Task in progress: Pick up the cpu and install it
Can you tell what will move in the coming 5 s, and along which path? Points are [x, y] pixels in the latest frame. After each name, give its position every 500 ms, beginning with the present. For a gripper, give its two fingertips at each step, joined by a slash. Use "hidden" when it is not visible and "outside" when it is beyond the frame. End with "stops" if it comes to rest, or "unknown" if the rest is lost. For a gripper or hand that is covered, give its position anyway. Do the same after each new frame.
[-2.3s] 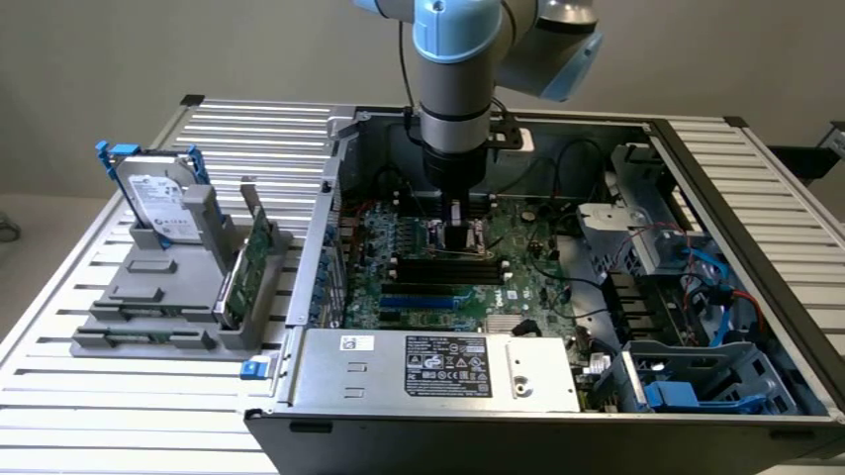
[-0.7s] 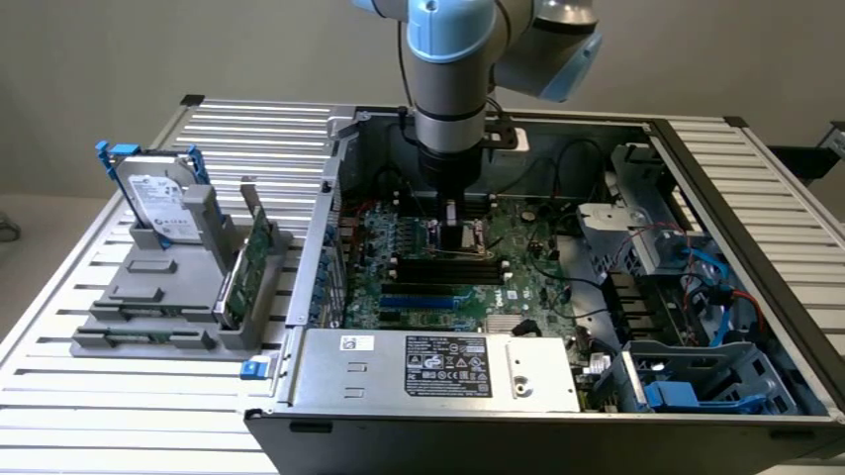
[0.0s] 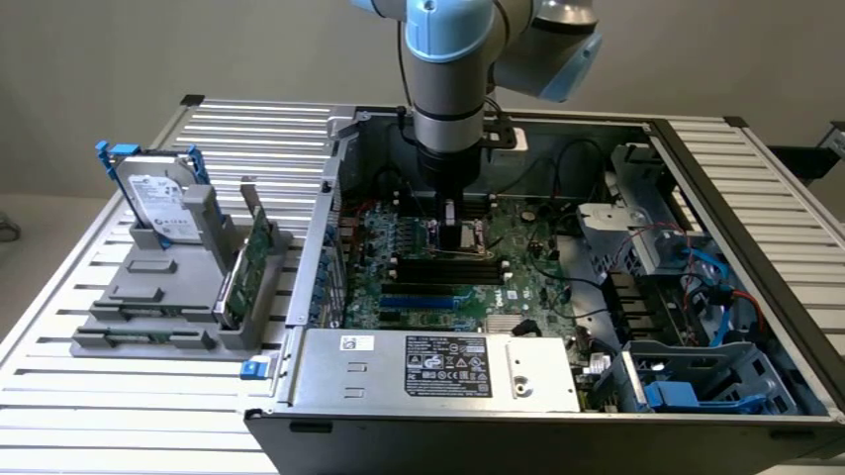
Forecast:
gripper: [450, 250]/[448, 222] [450, 250]/[448, 222] [450, 250]/[448, 222] [450, 250]/[448, 222] [450, 249]/[448, 220] [450, 244]/[449, 215] [451, 234]/[449, 205] [454, 225]/[453, 196] [459, 221]/[457, 192] stops

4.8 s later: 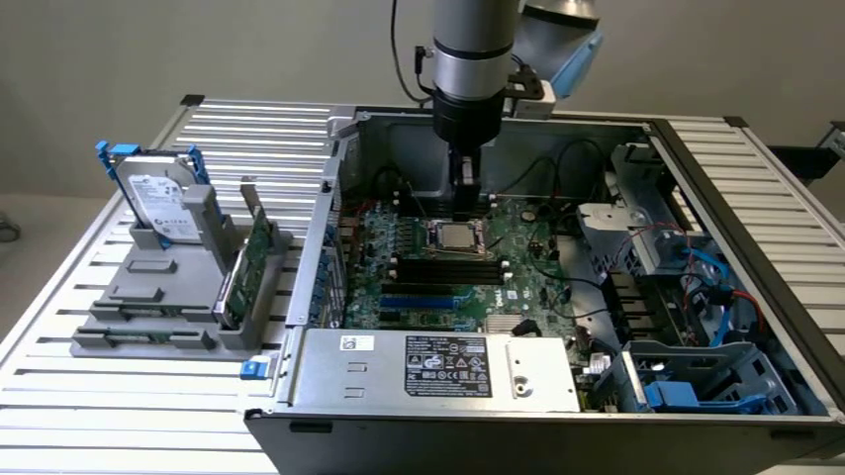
gripper: [461, 219]/[459, 190] [463, 218]/[461, 189] [463, 218]/[461, 189] [463, 219]/[461, 191] [459, 225]/[457, 196] [456, 231]/[454, 202] [453, 236]/[452, 207] [452, 241]/[450, 212] [452, 245]/[450, 217] stops

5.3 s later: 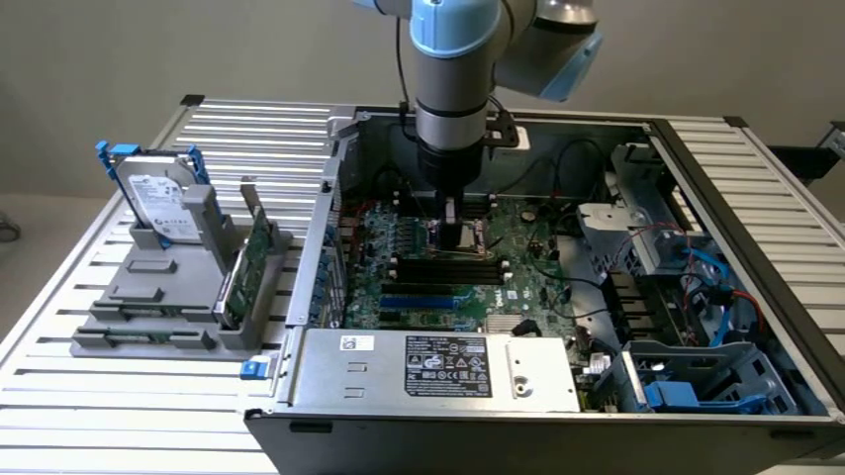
gripper: [448, 249]/[447, 221] [448, 250]/[447, 221] [448, 249]/[447, 221] [448, 249]/[447, 220] [448, 249]/[447, 220] [448, 249]/[447, 220] [449, 248]/[448, 220] [450, 248]/[448, 219] [451, 242]/[450, 213] [455, 231]/[453, 202] [458, 224]/[456, 195]

